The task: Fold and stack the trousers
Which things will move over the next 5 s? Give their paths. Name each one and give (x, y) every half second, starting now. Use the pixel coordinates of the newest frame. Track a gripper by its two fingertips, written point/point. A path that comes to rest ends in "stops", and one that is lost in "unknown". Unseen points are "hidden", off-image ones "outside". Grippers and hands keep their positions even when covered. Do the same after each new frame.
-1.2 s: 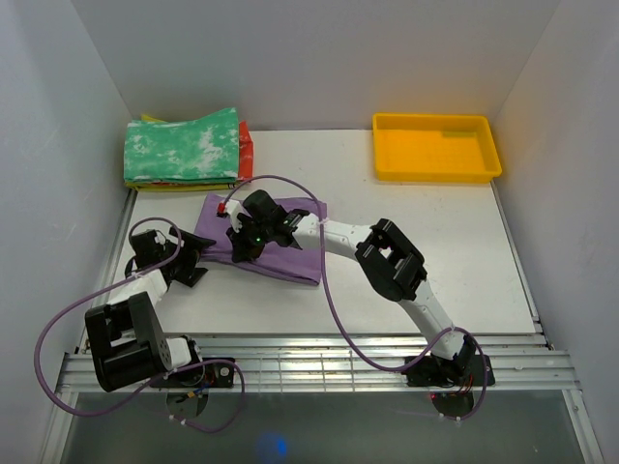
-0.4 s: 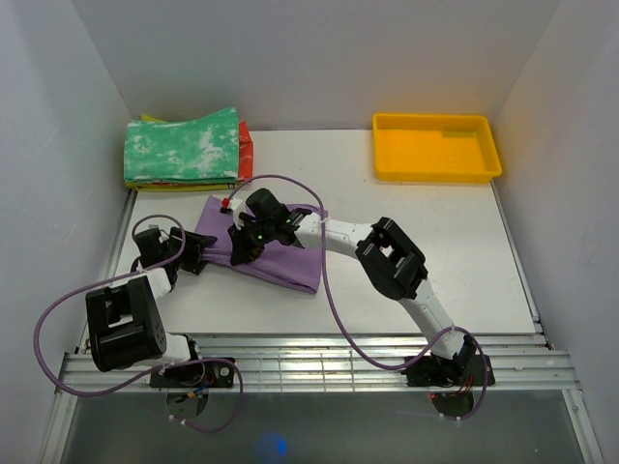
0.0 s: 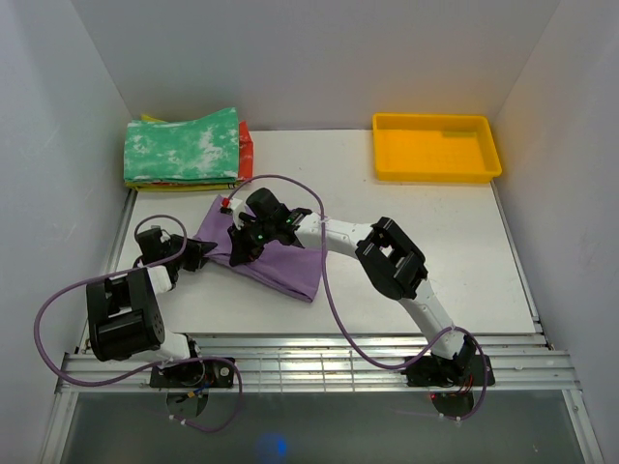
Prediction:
folded purple trousers: (264, 246) (271, 249) (277, 236) (277, 220) (261, 168) (240, 128) (224, 109) (211, 111) (198, 120) (189, 132) (185, 134)
robot's left gripper: (215, 248)/(216, 244) (221, 235)/(223, 232) (230, 221)/(233, 219) (233, 204)/(236, 202) (225, 144)/(228, 143) (207, 103)/(211, 102) (193, 85)/(196, 84) (170, 102)/(173, 100) (143, 113)/(146, 111) (138, 138)/(141, 135) (117, 161)/(132, 142)
robot's right gripper: (230, 264)/(231, 263) (244, 270)/(255, 254) (333, 245)/(353, 248) (328, 259)/(328, 259) (317, 157)/(318, 157) (320, 182)/(320, 182) (320, 182)/(320, 182) (320, 183)/(320, 183) stops

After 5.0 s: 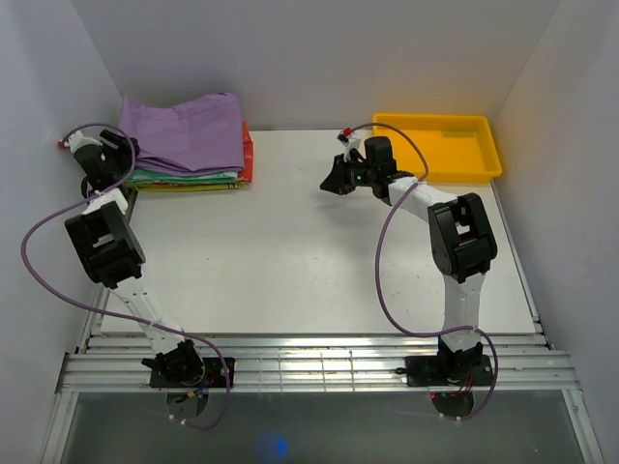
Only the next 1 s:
robot's left gripper: (120, 156)/(134, 140) (110, 184)/(127, 163) (138, 215)/(167, 210)
robot's right gripper: (321, 186)/(321, 186) (319, 190)/(334, 182) (364, 209)/(385, 195)

